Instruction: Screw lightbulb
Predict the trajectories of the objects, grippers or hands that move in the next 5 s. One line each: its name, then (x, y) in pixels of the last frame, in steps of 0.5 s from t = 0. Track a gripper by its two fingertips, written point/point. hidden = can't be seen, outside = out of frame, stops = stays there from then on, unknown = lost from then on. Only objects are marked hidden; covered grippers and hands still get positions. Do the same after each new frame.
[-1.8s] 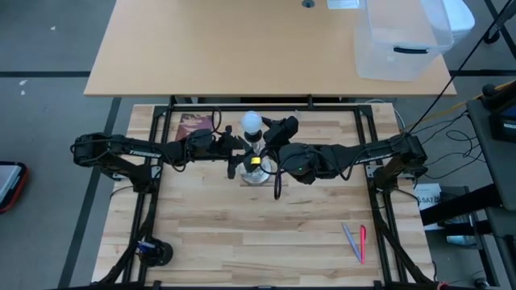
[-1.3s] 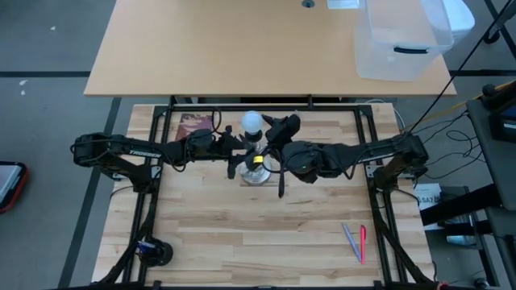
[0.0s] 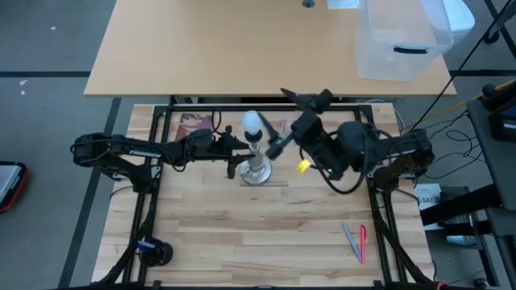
robot's left gripper: (254, 148)/(255, 156) (254, 148)/(255, 156) (254, 148)/(255, 157) (252, 144)/(254, 158) (227, 128)/(229, 143) (220, 130)/(220, 135) (220, 133)/(220, 135) (216, 128)/(217, 130) (217, 118)/(217, 120) (223, 118)/(223, 120) (229, 119)/(229, 121)
robot's right gripper: (260, 110)/(282, 88) (292, 122)/(292, 122) (305, 138)/(305, 138) (305, 146)/(305, 146) (307, 147)/(307, 147) (301, 147)/(301, 147) (272, 150)/(272, 150) (262, 107)/(262, 107) (335, 66)/(335, 66) (304, 93)/(304, 93) (278, 98)/(278, 98)

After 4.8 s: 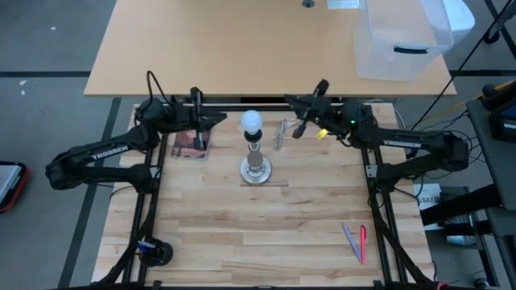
robot's left gripper: (227, 115)/(227, 117) (227, 122)/(227, 124) (235, 121)/(235, 123) (236, 125)/(236, 127) (239, 124)/(239, 126) (242, 130)/(242, 132) stops
robot's right gripper: (285, 94)/(285, 94) (276, 99)/(276, 98) (273, 101)/(273, 101) (258, 101)/(258, 101) (257, 101)/(257, 101) (257, 101)/(257, 101) (254, 104)/(254, 104) (253, 104)/(253, 104) stops

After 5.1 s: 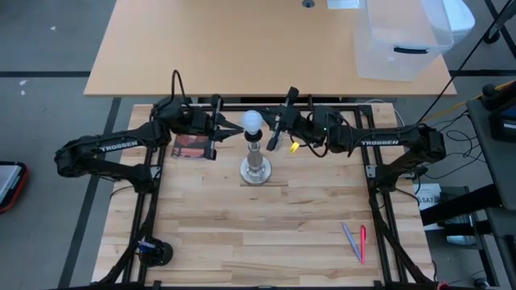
robot's left gripper: (243, 127)/(243, 129) (243, 125)/(243, 127) (243, 124)/(243, 126) (243, 118)/(243, 120) (245, 115)/(245, 117) (238, 120)/(238, 122) (239, 130)/(238, 132) (246, 127)/(246, 129) stops
robot's right gripper: (253, 108)/(253, 108) (254, 111)/(254, 111) (254, 114)/(254, 114) (253, 121)/(253, 121) (258, 113)/(258, 113) (262, 106)/(262, 106) (262, 104)/(262, 104) (261, 103)/(261, 103) (260, 107)/(260, 107) (259, 111)/(259, 111) (260, 113)/(260, 113)

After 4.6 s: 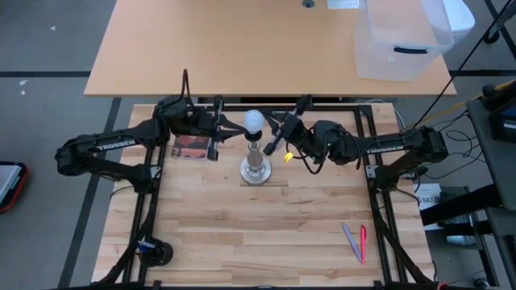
robot's left gripper: (246, 128)/(246, 130) (245, 125)/(245, 127) (244, 119)/(244, 121) (238, 120)/(238, 122) (238, 128)/(238, 130) (238, 125)/(238, 127) (239, 123)/(239, 125) (240, 126)/(239, 128) (240, 123)/(240, 125) (240, 120)/(240, 122) (243, 113)/(243, 115)

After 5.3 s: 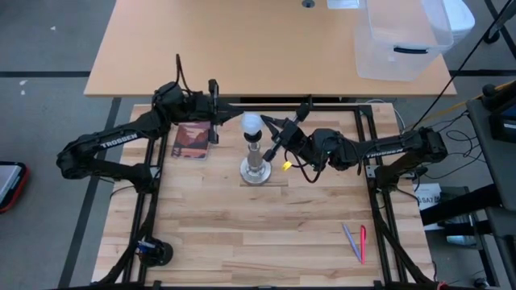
robot's left gripper: (243, 110)/(243, 112) (238, 123)/(238, 125) (244, 132)/(243, 134) (245, 127)/(245, 129) (245, 127)/(245, 129) (245, 126)/(245, 128) (245, 120)/(245, 122) (240, 119)/(239, 121) (239, 128)/(238, 130) stops
robot's right gripper: (261, 115)/(261, 115) (265, 108)/(265, 108) (261, 106)/(261, 106) (260, 108)/(260, 108) (260, 112)/(260, 112) (261, 117)/(261, 117) (258, 127)/(258, 127) (263, 127)/(263, 127) (266, 114)/(266, 114) (263, 102)/(263, 102) (257, 103)/(257, 103)

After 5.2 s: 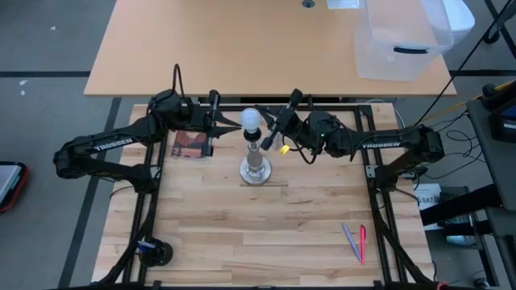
robot's left gripper: (241, 126)/(241, 128) (241, 125)/(240, 127) (242, 122)/(242, 124) (244, 115)/(244, 117) (237, 122)/(237, 124) (240, 128)/(239, 130) (244, 125)/(243, 127) (243, 122)/(243, 124) (246, 117)/(246, 119) (240, 123)/(240, 125) (242, 132)/(242, 134)
robot's right gripper: (255, 105)/(255, 105) (256, 111)/(256, 111) (258, 116)/(258, 116) (259, 119)/(259, 119) (263, 112)/(263, 112) (258, 101)/(258, 101) (256, 103)/(256, 103) (258, 110)/(258, 110) (258, 119)/(258, 119) (265, 110)/(265, 110) (262, 99)/(262, 99)

